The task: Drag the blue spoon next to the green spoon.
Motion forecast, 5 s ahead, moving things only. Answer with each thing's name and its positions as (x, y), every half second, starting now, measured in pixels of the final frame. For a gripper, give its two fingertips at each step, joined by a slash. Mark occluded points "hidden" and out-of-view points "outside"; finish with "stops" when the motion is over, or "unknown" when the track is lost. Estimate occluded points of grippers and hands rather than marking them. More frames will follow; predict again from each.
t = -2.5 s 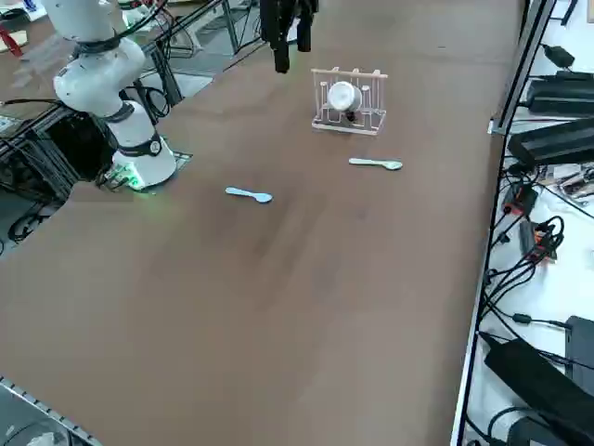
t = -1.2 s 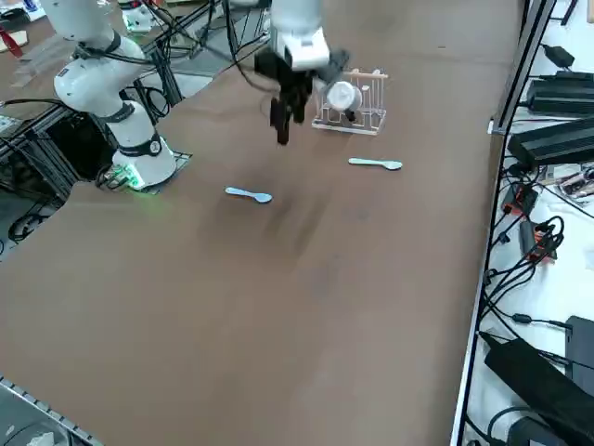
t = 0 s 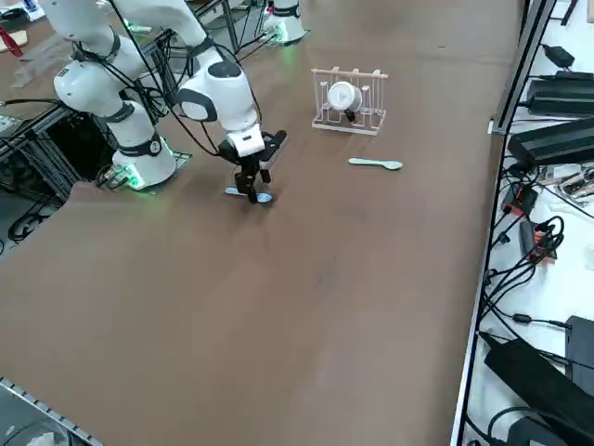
blue spoon: (250, 194) (250, 194) (250, 194) (250, 194) (250, 194) (250, 194) (250, 193) (256, 192) (269, 190) (299, 180) (334, 166)
gripper: (254, 202)/(268, 183) (247, 205)/(261, 185) (244, 205)/(257, 187) (244, 204)/(256, 188) (246, 202)/(254, 191) (247, 200)/(252, 193) (248, 198)/(251, 195) (250, 198)/(252, 195) (265, 195)/(267, 192) (293, 187)/(295, 184) (333, 171)/(335, 168)

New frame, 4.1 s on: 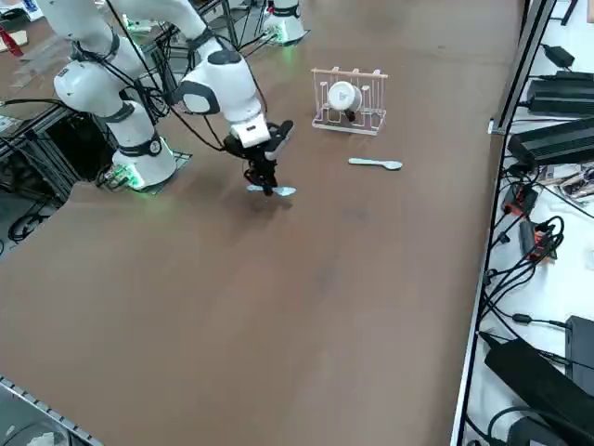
blue spoon: (272, 190) (307, 176) (343, 163) (364, 164) (375, 172) (372, 180) stops
gripper: (270, 194)/(273, 190) (302, 185)/(304, 181) (343, 167)/(345, 164) (371, 163)/(373, 160) (374, 177)/(376, 173) (372, 183)/(373, 180) (372, 185)/(376, 178) (387, 175)/(396, 155) (394, 131)/(407, 109) (352, 90)/(374, 70) (291, 71)/(319, 53)

